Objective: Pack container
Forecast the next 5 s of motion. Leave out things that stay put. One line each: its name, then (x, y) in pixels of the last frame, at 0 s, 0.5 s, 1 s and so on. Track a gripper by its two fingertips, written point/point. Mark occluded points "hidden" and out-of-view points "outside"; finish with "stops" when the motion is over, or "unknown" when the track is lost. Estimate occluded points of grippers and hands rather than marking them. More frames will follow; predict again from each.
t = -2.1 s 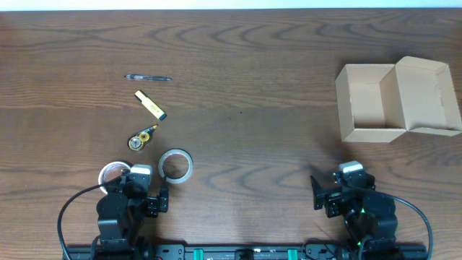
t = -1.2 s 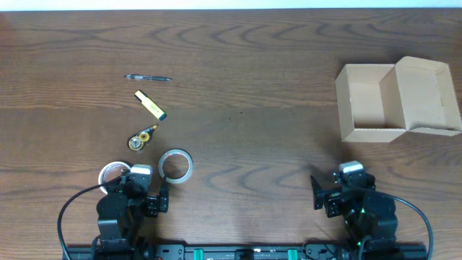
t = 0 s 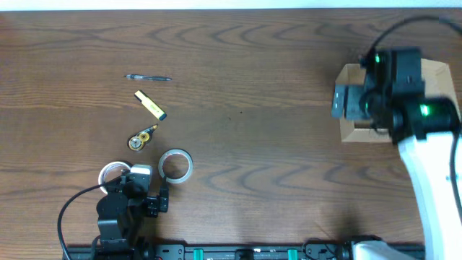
open cardboard box: (398, 100) (398, 100) (398, 100) (399, 100) (401, 100) (328, 69) (262, 75) (248, 90) (247, 92) stops
robot's right gripper: (336, 96)/(379, 97) (340, 89)/(380, 91) (334, 85)/(371, 85) (340, 93)/(352, 94) (346, 90)/(346, 90) (269, 88)/(269, 88) (238, 122)/(238, 122) (236, 134)/(236, 134) (237, 136)/(237, 136) (237, 153)/(236, 120) (229, 139)/(232, 104)

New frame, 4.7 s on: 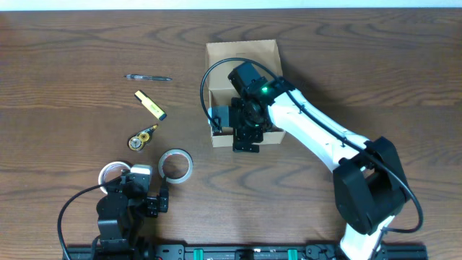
robot's left gripper: (130, 173)/(165, 178) (130, 173)/(165, 178) (130, 173)/(165, 178) (130, 173)/(165, 178) (130, 173)/(165, 178) (130, 173)/(165, 178) (130, 173)/(165, 178) (130, 172)/(165, 178) (128, 164)/(164, 168) (91, 174)/(122, 149) (85, 165)/(108, 133)
robot's right gripper: (236, 150)/(235, 117) (228, 132)/(236, 95) (257, 132)/(276, 96) (289, 172)/(321, 145) (304, 169)/(340, 154) (307, 166)/(343, 155) stops

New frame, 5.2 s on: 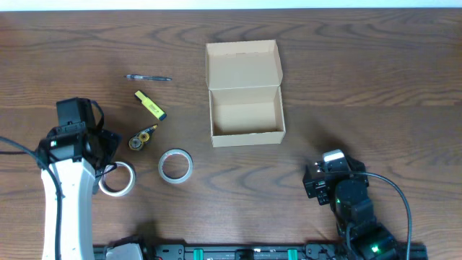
white tape roll: (116, 178) (116, 178) (116, 178) (117, 176) (118, 172) (108, 121) (184, 70) (235, 82) (250, 100) (242, 107) (234, 114)
robot's left gripper: (90, 179)/(107, 145) (105, 204)/(111, 170) (112, 207)/(115, 172) (115, 198)/(116, 180) (117, 189)/(117, 188) (98, 145)/(98, 145) (177, 63)/(177, 63) (230, 89)/(230, 89) (235, 102)/(236, 102) (226, 114)/(226, 114) (220, 115)/(222, 115)

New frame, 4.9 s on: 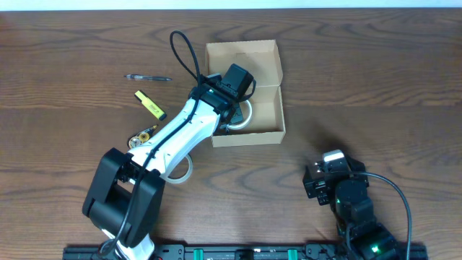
white tape roll: (236, 113) (227, 116) stops
clear tape roll: (175, 166) (175, 166) (175, 166) (175, 166) (175, 166) (175, 166) (175, 166) (178, 151) (193, 97) (234, 92) (236, 104)
robot's left gripper: (221, 115)/(222, 115) (218, 115)/(224, 114) (221, 105)/(235, 100) (216, 93)/(236, 86) (161, 137)/(177, 119) (165, 186)/(169, 165) (175, 188)/(176, 175) (177, 179)/(177, 178) (184, 93)/(185, 92) (223, 104)/(224, 103) (227, 115)/(227, 114)

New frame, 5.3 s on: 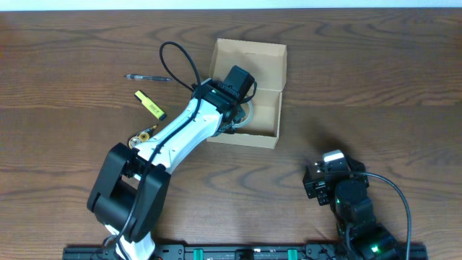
robot's left gripper: (224, 119)/(224, 119) (219, 120)/(229, 112) (223, 88)/(237, 77) (121, 125)/(127, 94) (129, 151)/(121, 119) (141, 152)/(126, 123) (143, 156)/(130, 128) (140, 151)/(131, 133) (139, 146)/(134, 137) (141, 150)/(132, 133) (131, 139)/(120, 120)

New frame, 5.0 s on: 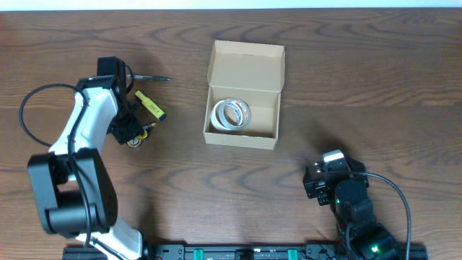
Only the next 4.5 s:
black and yellow correction tape dispenser: (141, 136) (141, 136) (141, 136) (141, 136) (141, 136) (140, 135) (140, 131) (140, 126) (140, 121) (158, 88)
robot's left gripper: (131, 139)/(120, 120) (141, 148)/(130, 130) (143, 150)/(132, 133) (143, 151)/(133, 135) (141, 151)/(131, 135) (139, 147)/(132, 136) (139, 145)/(132, 134) (139, 141)/(133, 130) (142, 129)/(135, 117) (152, 93)/(147, 79)

